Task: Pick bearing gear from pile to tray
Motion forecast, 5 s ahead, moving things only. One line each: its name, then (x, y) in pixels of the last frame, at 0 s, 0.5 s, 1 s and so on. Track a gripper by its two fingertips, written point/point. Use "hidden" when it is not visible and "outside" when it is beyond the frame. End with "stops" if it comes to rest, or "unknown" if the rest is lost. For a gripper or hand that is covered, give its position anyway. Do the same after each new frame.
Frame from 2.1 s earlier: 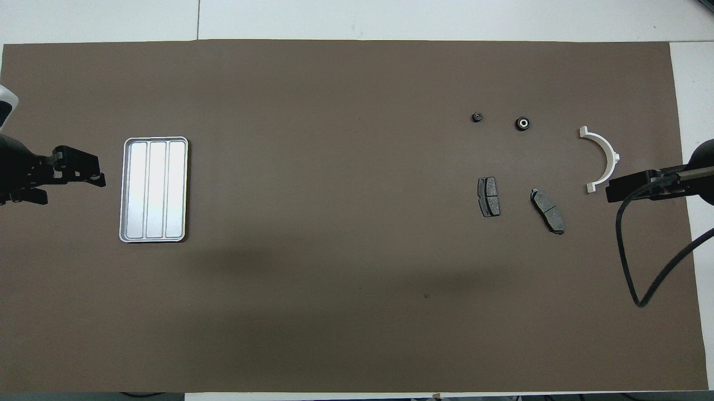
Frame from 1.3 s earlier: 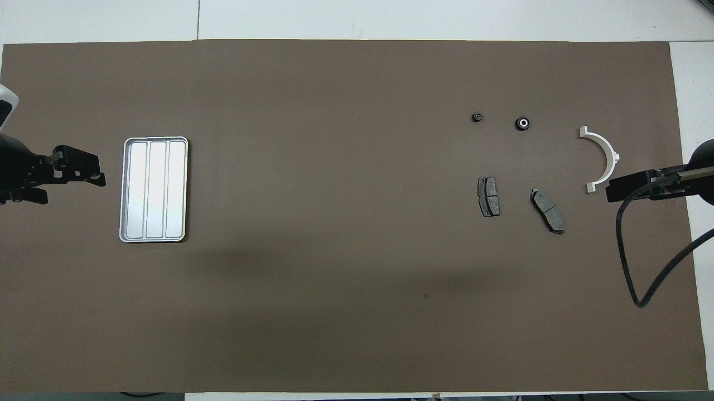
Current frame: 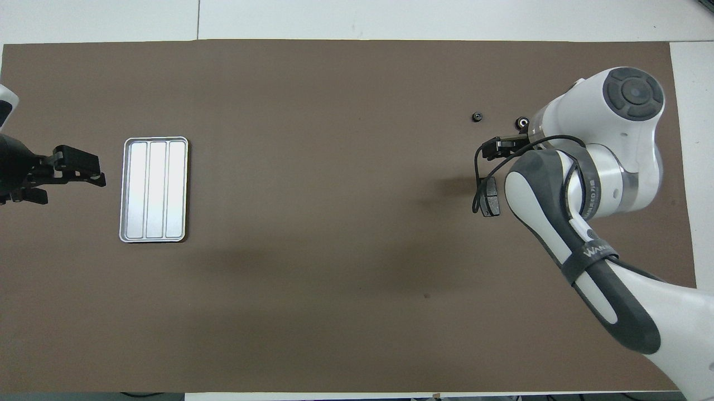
robot's right gripper: (533, 154)/(491, 155) (514, 129)/(475, 131) (501, 125)/(463, 126) (499, 123)/(462, 124) (494, 121)/(465, 120) (487, 119)/(471, 118) (483, 117)/(474, 117) (484, 120)/(473, 120) (411, 157)/(398, 154) (338, 190)/(327, 185) (315, 206)/(306, 201)

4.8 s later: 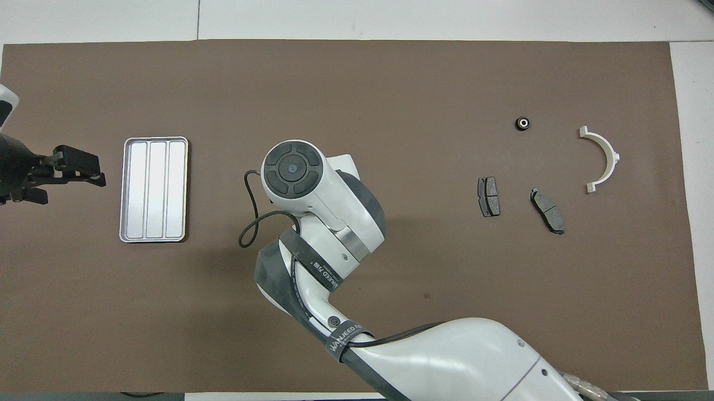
robot's left gripper: (98, 179)/(43, 196) (98, 179)/(43, 196) (99, 179)/(44, 196) (127, 176)/(72, 191) (242, 160)/(198, 182) (307, 161)/(271, 181) (313, 178)/(279, 195) (321, 186)/(289, 202) (318, 189)/(298, 199) (313, 191)/(304, 196) (298, 190)/(289, 195)
robot's right gripper: (317, 205)/(308, 201) (314, 200)/(305, 195) (325, 204)/(307, 195) (386, 159)/(344, 144) (489, 115)/(443, 117) (533, 109)/(493, 117) (553, 110)/(515, 118) (543, 113)/(506, 120) (541, 115)/(504, 121) (539, 122)/(504, 127) (533, 121)/(510, 125)

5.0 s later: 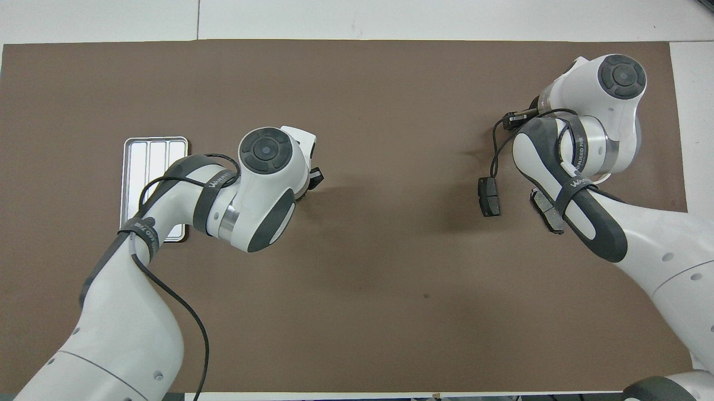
small black bearing gear: hidden (178, 190) (144, 207) (149, 214) (154, 218) (156, 219) (156, 219) (156, 219) hidden hidden hidden
larger black bearing gear with silver centre: (522, 124) hidden hidden hidden hidden hidden hidden hidden (309, 199) stops
robot's left gripper: (300, 191)/(291, 195) (186, 185)/(175, 188) (142, 203)/(131, 204) (150, 209)/(140, 210) (156, 212)/(146, 213) (158, 213)/(148, 214) (159, 214)/(149, 215) (167, 204)/(139, 208) (217, 177)/(185, 187) (310, 173)/(276, 188) (314, 183)/(289, 196)
robot's right gripper: (533, 121)/(510, 125) (529, 121)/(515, 123) (533, 121)/(518, 123) (476, 147)/(458, 145) (364, 196)/(347, 188) (320, 210)/(306, 203) (316, 202)/(303, 195) (332, 197)/(306, 183) (367, 169)/(332, 150) (432, 144)/(390, 129) (512, 123)/(463, 118)

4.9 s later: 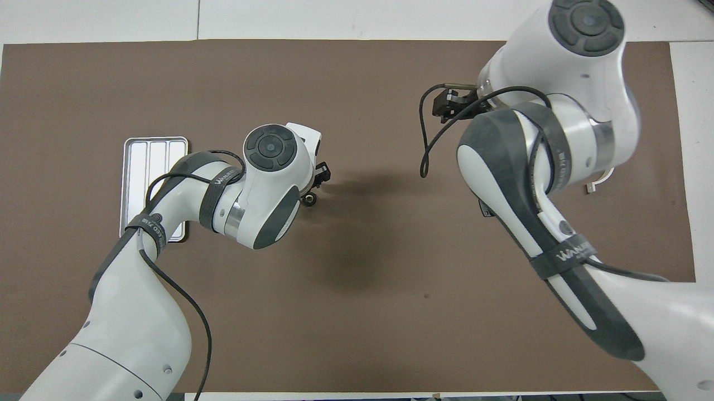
larger black bearing gear with silver centre: (309, 199) hidden hidden (234, 175) (168, 171) (153, 175) stops
robot's left gripper: (314, 182)/(286, 196) (321, 187)/(297, 200) (314, 190)/(302, 197) (268, 174)/(255, 181) (164, 163)/(150, 166) (157, 167)/(143, 171) (157, 169)/(143, 172) (163, 171)/(143, 175) (140, 161)/(95, 171) (97, 186)/(41, 199) (97, 184)/(41, 198)
robot's right gripper: (494, 125)/(447, 118) (591, 153)/(533, 153) (640, 167)/(577, 180) (673, 172)/(606, 183) (688, 175)/(620, 179) (681, 177)/(616, 180) stops

